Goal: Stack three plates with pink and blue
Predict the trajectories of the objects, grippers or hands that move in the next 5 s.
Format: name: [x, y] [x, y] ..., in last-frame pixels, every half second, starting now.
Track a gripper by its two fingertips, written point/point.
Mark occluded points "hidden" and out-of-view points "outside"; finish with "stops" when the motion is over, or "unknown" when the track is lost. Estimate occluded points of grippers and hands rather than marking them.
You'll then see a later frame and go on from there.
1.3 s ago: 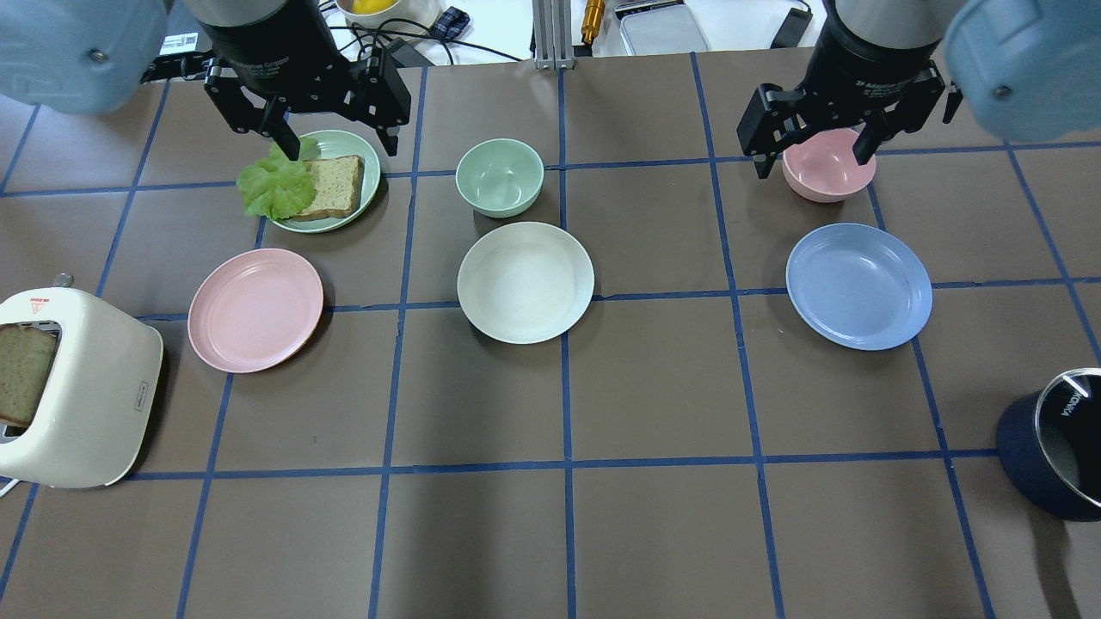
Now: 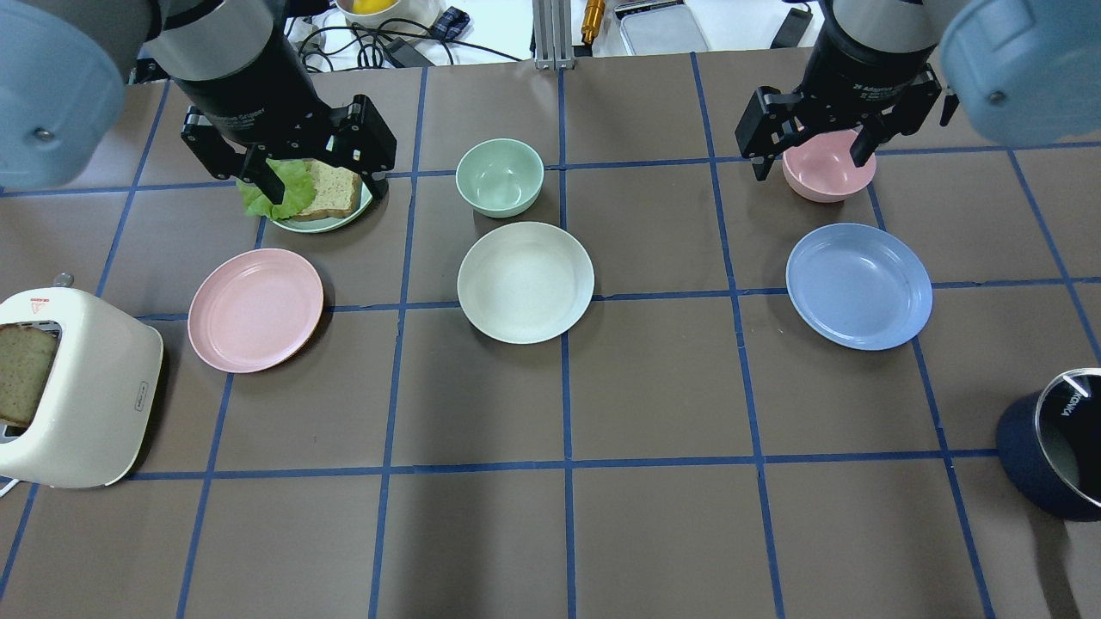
pink plate: [255, 309] [255, 309] [255, 309] [255, 309] [255, 309] [255, 309] [255, 309] [261, 303] [307, 278] [377, 257] [453, 259]
blue plate: [858, 285] [858, 285] [858, 285] [858, 285] [858, 285] [858, 285] [858, 285] [858, 285] [857, 289] [859, 285] [868, 265]
robot's left gripper: [286, 197]/[378, 192] [278, 195]/[370, 192] [272, 219]/[360, 215] [281, 257]/[355, 255] [298, 306]/[363, 310] [290, 321]/[346, 325] [301, 317]/[337, 320] [322, 308]/[326, 309] [362, 276]/[365, 277] [435, 247]/[438, 248] [533, 249]/[536, 249]
robot's right gripper: [761, 173]/[850, 161] [763, 174]/[852, 162] [771, 173]/[860, 161] [816, 187]/[903, 179] [884, 210]/[967, 207] [887, 240]/[958, 236] [904, 263]/[965, 260] [904, 278]/[956, 276] [912, 290]/[937, 291] [920, 289]/[922, 289] [944, 258]/[946, 258]

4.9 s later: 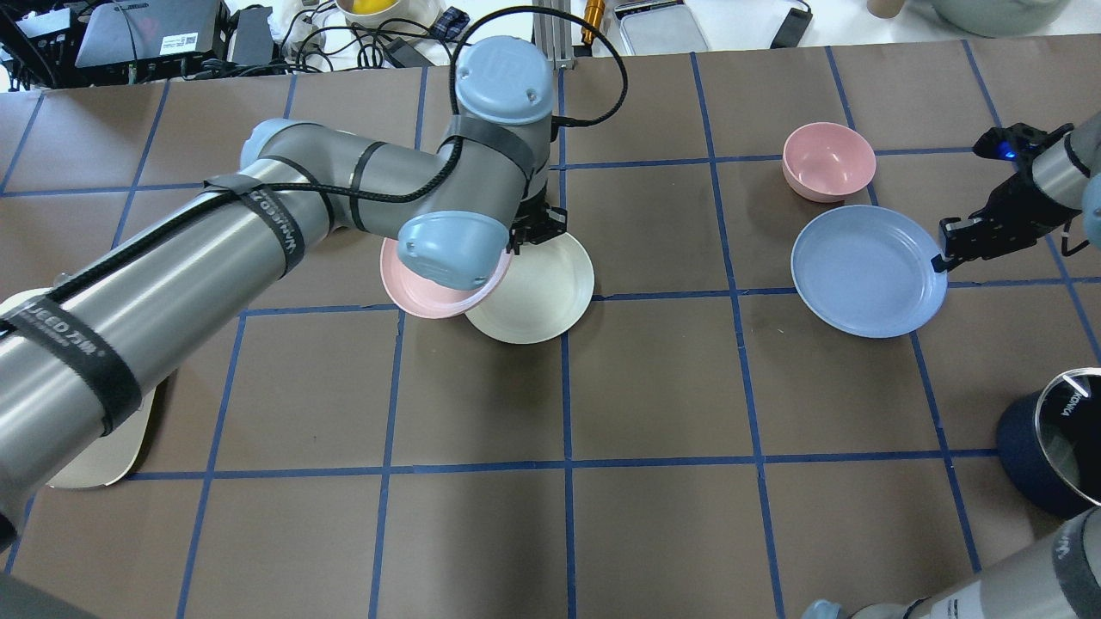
pink plate: [446, 256] [477, 266] [509, 277] [525, 282] stops
blue plate: [869, 270] [863, 249] [858, 229] [812, 222] [725, 229] [637, 237] [571, 245] [533, 257] [530, 270] stops
robot's left gripper: [511, 246]/[514, 246] [579, 262]/[582, 262] [587, 274]/[594, 274] [543, 243]/[592, 242] [442, 201]/[519, 195] [329, 168]/[417, 159] [249, 162]/[341, 148] [243, 178]/[334, 164] stops
robot's right gripper: [937, 267]/[939, 267] [954, 239]/[956, 240] [945, 223]/[947, 223] [913, 210]/[915, 210] [817, 216]/[819, 216] [715, 230]/[717, 230] [633, 260]/[635, 260] [601, 264]/[603, 265] [597, 267]/[601, 268] [614, 224]/[653, 232] [730, 131]/[803, 135]

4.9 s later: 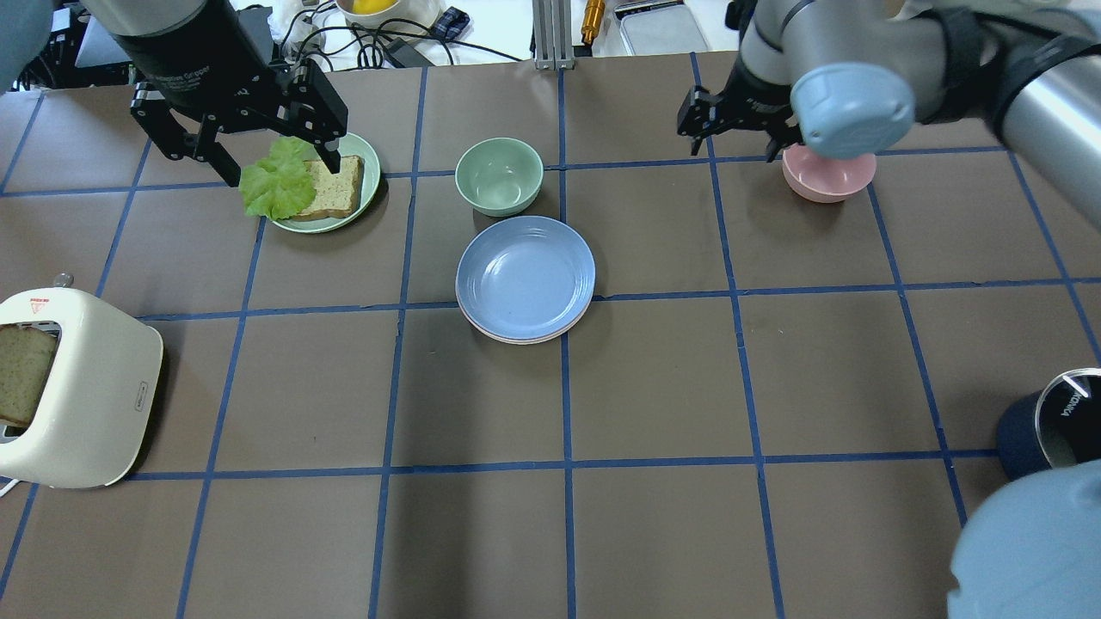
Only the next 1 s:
robot's right gripper: [700, 148]/[769, 155] [760, 115]/[846, 113] [769, 140]/[861, 137]

